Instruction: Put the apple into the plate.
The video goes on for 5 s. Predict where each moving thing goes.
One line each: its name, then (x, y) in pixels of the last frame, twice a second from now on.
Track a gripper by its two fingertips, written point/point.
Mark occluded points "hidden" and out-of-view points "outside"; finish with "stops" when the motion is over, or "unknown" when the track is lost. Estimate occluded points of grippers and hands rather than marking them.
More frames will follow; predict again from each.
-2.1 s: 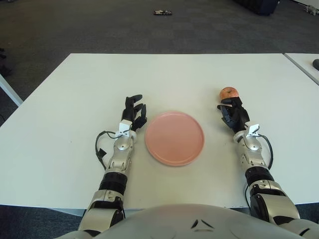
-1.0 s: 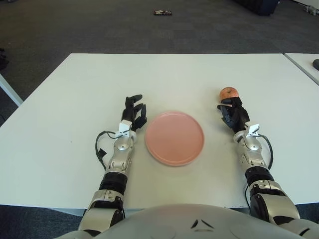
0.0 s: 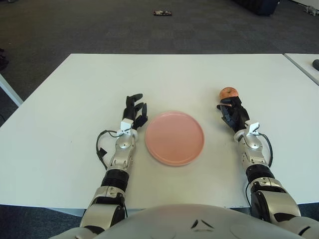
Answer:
right gripper: (217, 106)/(221, 101) (218, 106)/(221, 100) (233, 103)/(237, 98) (259, 98)/(265, 96) (279, 93)/(286, 93) (277, 92)/(284, 92) (277, 93)/(283, 93) (276, 93)/(283, 93) (276, 69)/(291, 55) (274, 29)/(300, 11) (270, 10)/(284, 0)

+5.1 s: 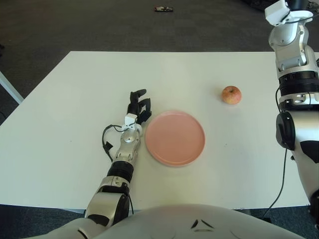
left gripper: (150, 99)/(146, 91) (148, 99)/(145, 91) (148, 99)/(145, 91) (147, 99)/(144, 91) (147, 100)/(143, 92) (146, 100)/(143, 92) (145, 100)/(142, 92) (145, 100)/(141, 92) stops
right gripper: (269, 7)/(279, 0) (229, 24)/(245, 1) (209, 41)/(221, 10) (209, 54)/(216, 25) (211, 68)/(217, 43) (214, 77)/(220, 53) (216, 78)/(224, 56) (219, 75)/(230, 59) (221, 76)/(233, 64) (222, 82)/(233, 70) (221, 85)/(232, 75)

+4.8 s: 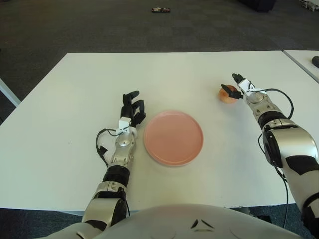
right gripper: (221, 85)/(233, 74) (220, 87)/(232, 76) (219, 88)/(231, 77) (219, 90)/(231, 78) (219, 91)/(232, 78) (220, 92)/(233, 78) (222, 92)/(236, 79) (224, 92)/(239, 80) (225, 93)/(240, 82) (224, 96)/(239, 86) (224, 98)/(238, 87)

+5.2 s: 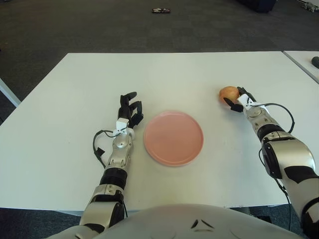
red apple: (229, 96) (229, 96) (230, 96) (229, 96) (228, 96) (229, 97) (229, 97) (230, 97) (231, 96) (228, 92) (222, 89)
right gripper: (224, 98)/(238, 87) (224, 98)/(238, 87) (224, 98)/(238, 88) (224, 101)/(237, 89) (223, 104)/(237, 91) (223, 105)/(237, 92) (224, 106)/(238, 92) (225, 105)/(239, 92) (226, 104)/(240, 92) (226, 90)/(238, 81) (225, 75)/(233, 66)

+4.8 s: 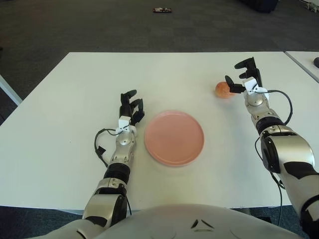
red apple: (225, 90) (218, 88) (216, 90) (216, 95) (219, 101) stops
right gripper: (226, 76)/(235, 67) (224, 74)/(231, 65) (223, 74)/(230, 65) (221, 76)/(227, 67) (217, 81)/(224, 73) (214, 84)/(221, 77) (215, 84)/(223, 76) (216, 84)/(224, 76) (216, 84)/(224, 76) (215, 85)/(223, 77) (213, 87)/(220, 77)

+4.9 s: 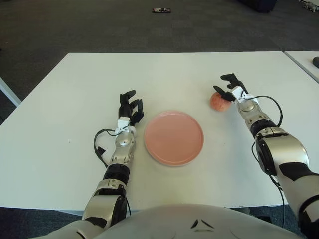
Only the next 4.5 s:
right gripper: (213, 86)/(221, 77) (212, 88)/(219, 78) (211, 91)/(218, 78) (211, 94)/(218, 78) (211, 95)/(220, 78) (212, 96)/(221, 78) (211, 100)/(221, 79) (210, 105)/(219, 83) (209, 107)/(218, 83) (209, 108)/(217, 83)

